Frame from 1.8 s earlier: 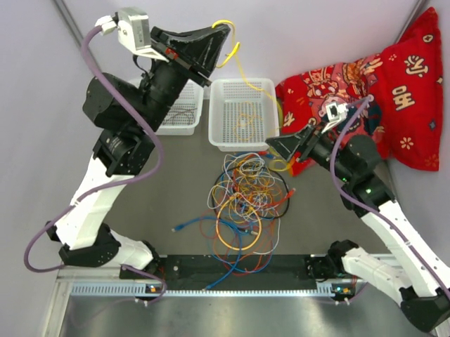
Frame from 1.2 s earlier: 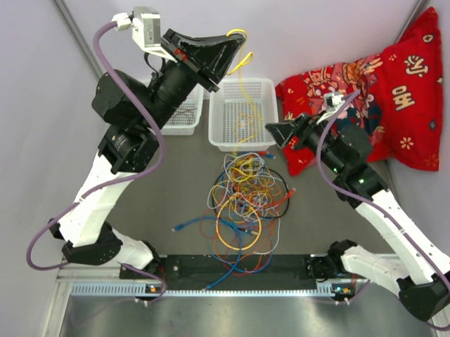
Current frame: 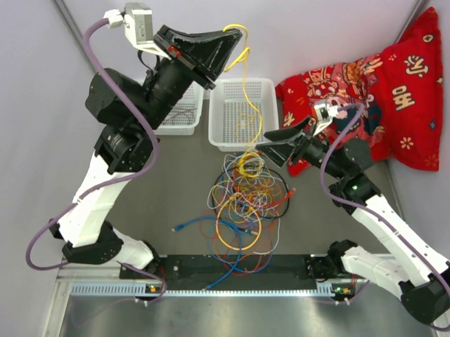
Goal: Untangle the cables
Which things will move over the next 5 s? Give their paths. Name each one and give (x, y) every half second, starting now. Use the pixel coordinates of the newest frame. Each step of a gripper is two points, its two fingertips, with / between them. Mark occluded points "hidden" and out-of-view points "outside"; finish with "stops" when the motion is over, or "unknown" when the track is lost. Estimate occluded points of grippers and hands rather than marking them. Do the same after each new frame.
yellow cable: (247, 112) (226, 130) (237, 130) (235, 125) (237, 123) (256, 119) (258, 101) (247, 107) (247, 117) stops
robot's left gripper: (238, 31)/(238, 31) (234, 27)/(234, 27) (235, 28)/(235, 28) (232, 27)/(232, 27) (233, 28)/(233, 28) (231, 48)/(243, 54) (183, 111)/(210, 111) (181, 156)/(205, 152) (182, 162)/(205, 158) (194, 173)/(217, 169) (199, 188)/(220, 185)
robot's right gripper: (257, 146)/(265, 135) (257, 146)/(264, 134) (252, 146)/(257, 132) (258, 144)/(264, 129) (250, 142)/(254, 128) (246, 114)/(246, 114) (252, 38)/(252, 38) (247, 54)/(247, 54) (238, 88)/(258, 92) (248, 154)/(266, 153) (252, 194)/(268, 191)

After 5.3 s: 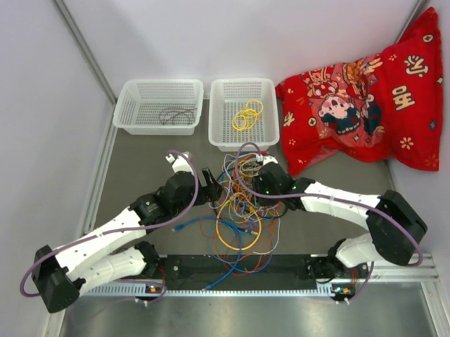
thin orange-yellow wire: (247, 186) (245, 182) (257, 181) (261, 183) (263, 183) (264, 183) (261, 182) (247, 183) (225, 193) stops
thick black cable: (250, 194) (250, 194) (251, 196) (252, 198) (252, 199) (252, 199) (251, 198) (243, 197) (238, 197) stops
thick blue cable: (217, 247) (218, 247) (220, 247) (220, 247) (220, 247) (220, 247) (219, 250) (214, 255) stops
tangle of multicoloured cables: (247, 209) (247, 207) (253, 207) (256, 208) (257, 208) (257, 208) (256, 207) (246, 206) (233, 211) stops
robot's left gripper: (202, 192)/(222, 188) (197, 187)/(218, 184) (196, 167)/(218, 168) (224, 181)/(239, 183) (246, 185)/(257, 188) (258, 190)/(261, 190) (244, 171)/(244, 171) (179, 136)/(179, 136) (169, 125)/(169, 125) (177, 138)/(177, 138) (179, 140)/(179, 140)
robot's right gripper: (253, 201)/(259, 200) (250, 181)/(250, 181) (270, 173)/(270, 173) (280, 177)/(280, 177) (278, 181)/(278, 181) (275, 180)/(275, 180) (281, 179)/(281, 179) (286, 190)/(286, 190) (276, 196)/(294, 191) (244, 199)/(257, 194) (224, 210)/(233, 205)

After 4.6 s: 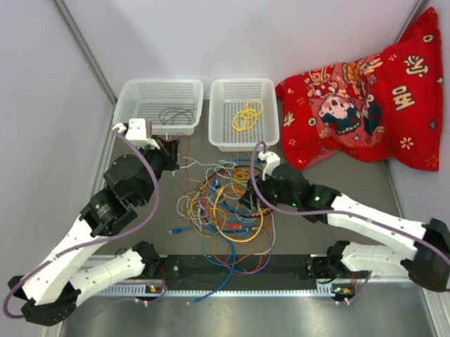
thin orange-yellow wire: (222, 194) (222, 194) (222, 194) (242, 177) (279, 146) (277, 149) (270, 149) (256, 143) (222, 119) (222, 110) (222, 102)
robot's left gripper: (178, 138)/(178, 138) (179, 140)/(179, 140) (180, 142)/(180, 142) (178, 148)/(179, 148) (174, 153)/(200, 153) (221, 153)/(237, 170) (241, 175)/(252, 197) (253, 184)/(253, 184) (241, 98)/(241, 98) (249, 69)/(249, 69) (225, 66)/(225, 66)
robot's right gripper: (240, 201)/(252, 196) (222, 210)/(231, 205) (220, 211)/(222, 210) (247, 176)/(247, 176) (291, 133)/(291, 133) (281, 138)/(281, 138) (281, 138)/(281, 138) (275, 142)/(275, 142) (279, 153)/(301, 143) (278, 172)/(301, 166) (283, 170)/(307, 163)

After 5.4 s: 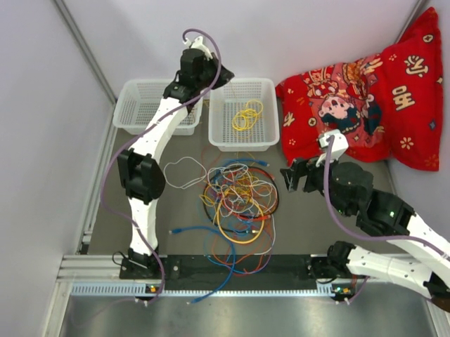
thin orange-yellow wire: (222, 95) (224, 85) (226, 70) (216, 46) (215, 45) (224, 60) (229, 78) (234, 108) (233, 110) stops
robot's left gripper: (232, 74)/(232, 74) (234, 57)/(234, 57) (237, 32)/(237, 32) (221, 8)/(221, 8) (218, 3)/(218, 3) (235, 29)/(235, 29) (240, 49)/(240, 49) (243, 99)/(254, 94) (236, 100)/(261, 100) (198, 161)/(223, 160) (191, 180)/(214, 174)
robot's right gripper: (281, 169)/(306, 161) (280, 169)/(304, 162) (282, 169)/(307, 162) (288, 170)/(312, 163) (289, 170)/(313, 163) (291, 169)/(315, 163) (290, 170)/(315, 164) (286, 171)/(311, 165) (283, 172)/(308, 165) (278, 184)/(302, 177) (246, 197)/(263, 188)

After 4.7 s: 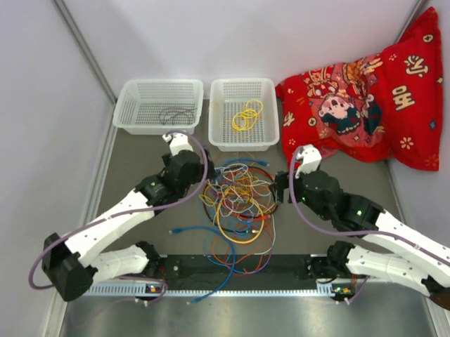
thick black cable: (240, 199) (240, 199) (240, 199) (241, 199) (243, 199) (245, 200) (246, 200) (246, 200) (236, 178) (223, 149) (214, 131)
robot's left gripper: (188, 169)/(212, 164) (190, 185)/(213, 179) (172, 181)/(195, 172) (131, 165)/(152, 149) (157, 156)/(181, 147) (202, 171)/(223, 168) (195, 189)/(212, 184) (203, 203)/(213, 200) (211, 194)/(211, 194) (181, 121)/(181, 121) (175, 116)/(175, 116)
robot's right gripper: (270, 186)/(292, 179) (241, 205)/(257, 195) (233, 199)/(236, 197) (252, 166)/(252, 166) (263, 162)/(263, 162) (273, 164)/(273, 164) (279, 168)/(279, 168) (278, 169)/(278, 169) (282, 169)/(282, 169) (280, 193)/(280, 193) (270, 182)/(289, 174)

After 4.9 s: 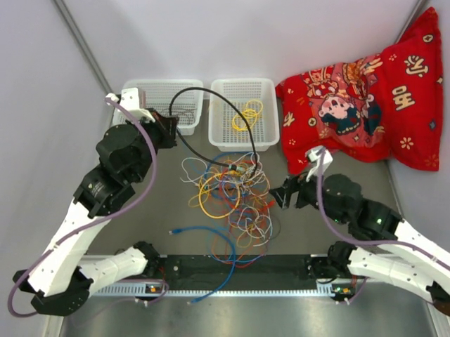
thick black cable: (214, 131) (214, 133) (214, 141) (231, 131) (234, 127) (231, 130) (207, 158) (181, 147) (175, 138) stops
tangle of multicoloured cables: (234, 204) (234, 204) (236, 206) (237, 206) (238, 206) (238, 208) (238, 209) (235, 209) (232, 208) (237, 209) (245, 214)
robot's left gripper: (175, 116)/(175, 116) (179, 117)/(179, 117) (168, 129)/(180, 128) (160, 148)/(186, 143) (210, 142)/(226, 152) (250, 149)/(259, 167) (261, 150)/(261, 151) (238, 102)/(238, 103) (239, 97)/(239, 97) (231, 103)/(231, 103) (218, 87)/(218, 87)
robot's right gripper: (270, 189)/(290, 181) (240, 155)/(261, 146) (249, 140)/(249, 140) (263, 118)/(263, 118) (260, 119)/(260, 119) (245, 129)/(246, 129) (241, 139)/(261, 131) (262, 176)/(279, 170) (232, 184)/(239, 180) (246, 177)/(246, 177) (269, 200)/(269, 200)

